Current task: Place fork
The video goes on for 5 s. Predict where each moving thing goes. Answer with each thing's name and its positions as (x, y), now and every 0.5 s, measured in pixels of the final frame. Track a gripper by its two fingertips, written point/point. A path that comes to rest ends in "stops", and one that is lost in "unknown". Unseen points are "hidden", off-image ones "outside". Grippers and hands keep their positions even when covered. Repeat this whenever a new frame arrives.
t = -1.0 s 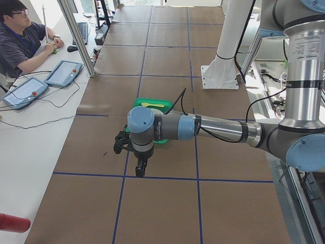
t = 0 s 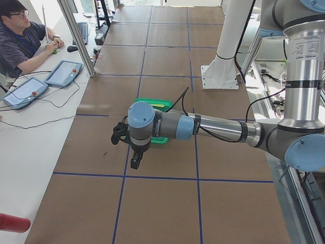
black robot gripper: (134, 169)/(136, 166) (140, 145)/(141, 142) (145, 132)/(146, 129) (147, 131)/(148, 128) (149, 130)/(150, 127) (150, 129)/(151, 126) (151, 129)/(152, 126) (152, 129)/(153, 126) (152, 127)/(152, 125) (151, 126)/(152, 124) (150, 125)/(151, 123)

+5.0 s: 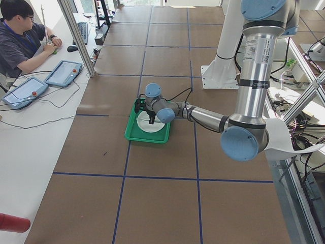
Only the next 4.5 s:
pale plastic fork: (150, 120) (144, 126) (144, 130) (145, 134) (146, 137) (146, 137) hidden hidden hidden hidden
black robot gripper: (151, 124)/(151, 123) (147, 130)/(148, 129) (147, 133)/(148, 132) (147, 137)/(148, 135) (147, 140)/(148, 138) (146, 145)/(147, 141) (146, 158)/(147, 155) (145, 171)/(146, 168) (145, 184)/(146, 180) (144, 183)/(145, 179)

